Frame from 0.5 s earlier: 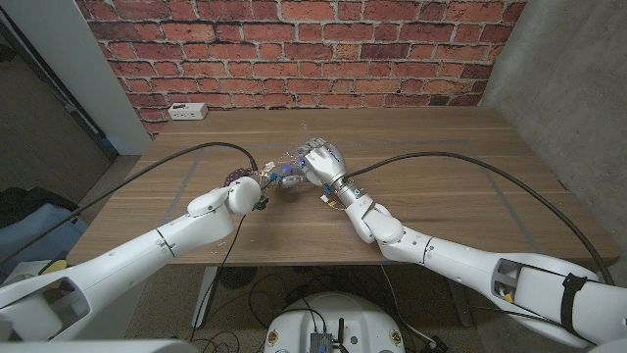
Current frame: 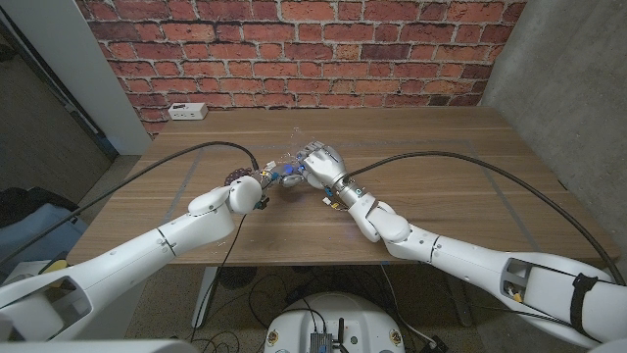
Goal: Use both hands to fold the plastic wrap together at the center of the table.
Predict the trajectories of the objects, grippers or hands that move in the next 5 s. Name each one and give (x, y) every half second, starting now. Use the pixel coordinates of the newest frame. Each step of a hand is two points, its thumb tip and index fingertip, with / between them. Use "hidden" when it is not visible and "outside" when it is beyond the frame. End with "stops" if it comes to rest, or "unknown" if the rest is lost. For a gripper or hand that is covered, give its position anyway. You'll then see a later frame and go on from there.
left hand: (304, 177)/(295, 170) (297, 175)/(289, 167) (291, 173)/(282, 165) (284, 170)/(276, 165) (278, 167)/(270, 166) stops
right hand: (301, 171)/(297, 159) (299, 172)/(295, 160) (297, 172)/(293, 161) (294, 174)/(290, 162) (291, 176)/(287, 164) (291, 176)/(288, 165) (290, 176)/(288, 165) (291, 168)/(285, 157) (287, 156)/(281, 144) (283, 153)/(278, 141) (282, 159)/(275, 145)

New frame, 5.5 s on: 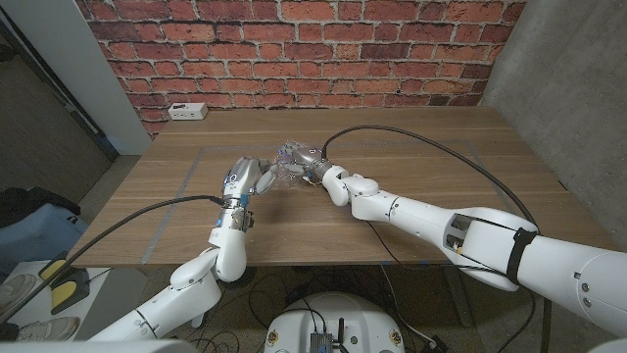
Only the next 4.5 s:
left hand: (276, 165)/(270, 166) (278, 166)/(271, 167) (279, 165)/(272, 166) (279, 165)/(273, 165) (279, 165)/(273, 165) (281, 164)/(276, 162) (283, 162)/(280, 157) (284, 157)/(285, 148) (286, 153)/(286, 142) (289, 148)/(288, 136)
right hand: (284, 167)/(278, 153) (286, 173)/(279, 161) (286, 170)/(280, 157) (286, 167)/(281, 154) (286, 164)/(282, 150) (293, 157)/(289, 142) (301, 150)/(298, 135) (312, 145)/(309, 131) (324, 142)/(321, 129) (336, 139)/(333, 127)

